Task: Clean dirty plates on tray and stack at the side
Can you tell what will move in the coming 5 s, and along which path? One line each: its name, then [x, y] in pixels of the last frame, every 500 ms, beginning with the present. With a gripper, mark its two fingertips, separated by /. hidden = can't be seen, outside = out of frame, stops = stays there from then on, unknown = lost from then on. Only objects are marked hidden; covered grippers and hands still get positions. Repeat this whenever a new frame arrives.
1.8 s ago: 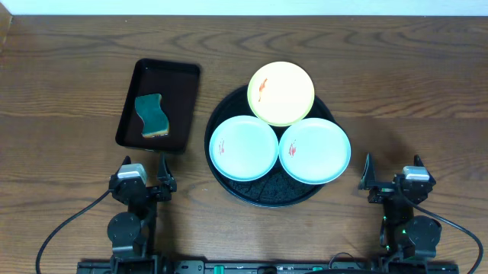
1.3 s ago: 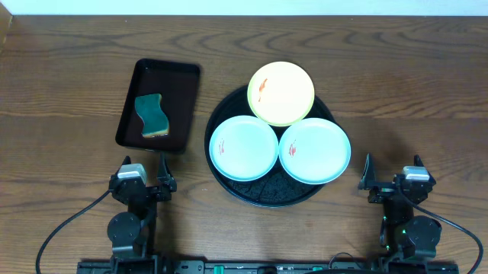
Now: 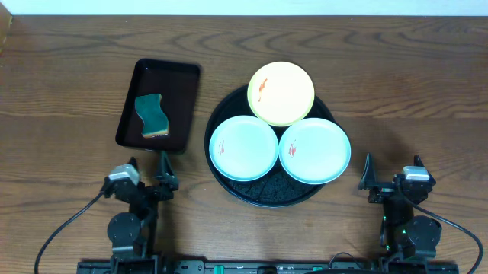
green and yellow sponge: [152, 116] [152, 116] [152, 116] [152, 116] [152, 116] [152, 116] [152, 116] [152, 116] [151, 116] [151, 114] [146, 100]
robot's left gripper: [135, 158]/[163, 153] [167, 160]/[181, 155] [159, 148]/[183, 154] [119, 122]/[153, 113] [132, 108]/[163, 99] [128, 117]/[160, 105] [131, 114]/[163, 103] [137, 122]/[167, 111] [141, 120]/[165, 112] [149, 119]/[158, 116] [142, 95]/[146, 94]

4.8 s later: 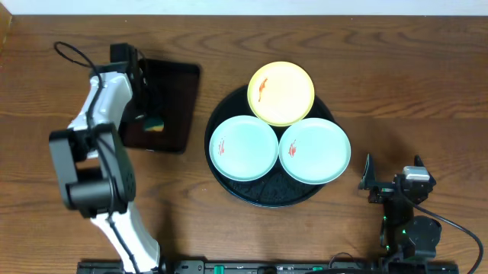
green and yellow sponge: [150, 112] [143, 86] [144, 79] [147, 76] [150, 76] [152, 80] [150, 84] [148, 86] [146, 86] [147, 84] [151, 85]
robot's left gripper: [148, 113]/[153, 111] [139, 81]/[143, 79] [141, 76]/[145, 74] [142, 73]/[146, 71] [147, 68]/[150, 66] [149, 78]/[152, 75] [149, 81]/[151, 78] [141, 86]/[143, 83] [138, 85]/[140, 81] [144, 94]/[147, 92] [142, 73]/[145, 70]

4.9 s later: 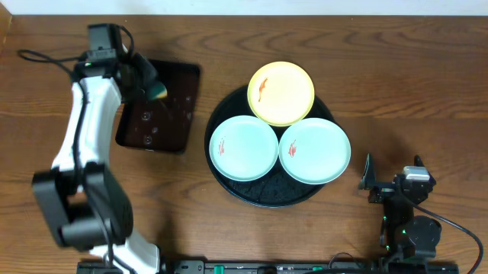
green and yellow sponge: [150, 83] [155, 93] [164, 108] [151, 56] [223, 105] [255, 146] [253, 146] [250, 144] stops
robot's left gripper: [147, 79]/[149, 76] [153, 100]/[156, 98] [159, 96]/[162, 95] [143, 44]/[147, 42] [240, 115]/[244, 115] [254, 142]/[258, 142] [247, 143]/[255, 142] [239, 144]/[262, 141] [226, 120]/[256, 113] [198, 116]/[231, 112] [198, 116]/[231, 113]
robot's right gripper: [371, 154]/[414, 156] [371, 154]/[414, 156] [371, 154]/[414, 156] [371, 154]/[414, 156] [371, 154]/[414, 156] [371, 154]/[414, 156] [371, 154]/[414, 156] [371, 154]/[414, 156] [371, 154]/[414, 156] [371, 154]/[414, 156] [359, 161]/[402, 142]

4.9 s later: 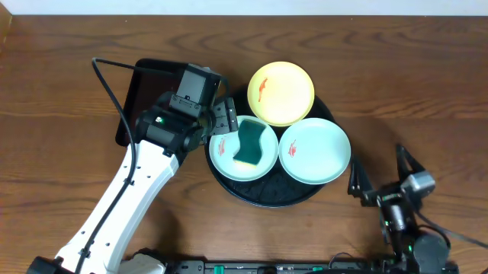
robot's right gripper: [355, 156]/[396, 143] [400, 179]/[457, 157] [338, 133]/[375, 89] [331, 117]/[344, 77] [346, 75]/[380, 61] [351, 98]/[392, 88] [307, 122]/[338, 117] [284, 131]/[310, 128] [270, 134]/[285, 132] [267, 138]/[280, 134] [270, 140]/[279, 138]

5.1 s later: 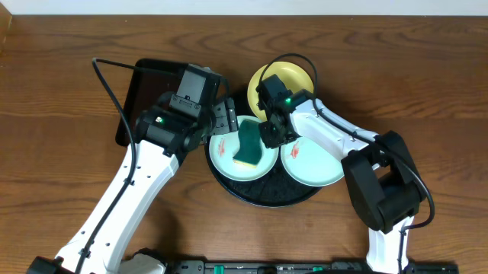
green and yellow sponge: [249, 143] [249, 143] [249, 144] [249, 144] [249, 145] [249, 145] [246, 145] [240, 147] [235, 148] [213, 145] [199, 137]
light blue plate: [243, 148] [243, 148] [244, 149] [244, 149] [244, 149] [244, 149] [242, 149] [238, 148] [235, 148] [231, 147] [231, 149]
light blue plate: [316, 153] [316, 153] [316, 153] [316, 152] [316, 152] [316, 152] [314, 155] [310, 158] [307, 162] [302, 164] [302, 164]
round black tray: [272, 144] [272, 144] [272, 144] [272, 144] [272, 144] [272, 144] [271, 145] [268, 146] [266, 147] [262, 147] [259, 147]
robot's left gripper: [198, 116]/[231, 113] [198, 116]/[231, 113] [199, 118]/[232, 114] [223, 129]/[252, 127] [231, 143]/[257, 144] [237, 147]/[257, 149] [240, 148]/[258, 149] [246, 149]/[252, 150] [229, 149]/[232, 149] [202, 145]/[204, 144] [177, 131]/[180, 131]
robot's right gripper: [271, 141]/[278, 138] [274, 140]/[277, 139] [275, 140]/[275, 140] [275, 140]/[275, 140] [276, 141]/[276, 141] [276, 141]/[276, 141] [276, 141]/[276, 141] [276, 141]/[276, 141] [269, 144]/[269, 144] stops

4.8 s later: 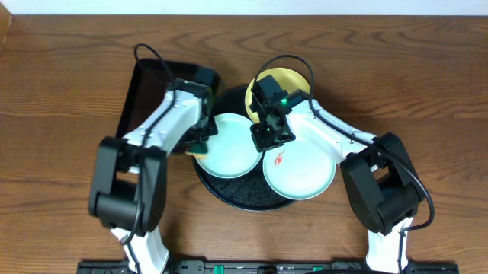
green and yellow sponge: [199, 141] [198, 130] [223, 139] [229, 148] [239, 155] [233, 161] [213, 164] [205, 161] hidden hidden [156, 156]
light blue plate: [228, 146] [236, 155] [242, 156] [247, 151] [242, 155] [239, 158] [233, 157] [232, 156] [222, 155] stops
light blue plate: [299, 165] [307, 161] [311, 160] [314, 158] [313, 158] [313, 158] [310, 162] stops
robot's left gripper: [191, 140]/[194, 139] [192, 128]/[194, 127] [220, 137]/[223, 137] [226, 147]/[229, 146] [237, 153]/[239, 153] [227, 161]/[230, 161] [202, 162]/[205, 162] [194, 158]/[196, 158] [165, 139]/[167, 138] [150, 149]/[153, 147] [147, 151]/[150, 150]
robot's right gripper: [264, 145]/[264, 145] [269, 145]/[269, 145] [275, 145]/[275, 145] [279, 136]/[279, 136] [274, 144]/[274, 144] [271, 146]/[271, 146] [268, 149]/[268, 149] [269, 151]/[269, 151] [274, 152]/[274, 152] [261, 139]/[261, 139] [276, 116]/[276, 116]

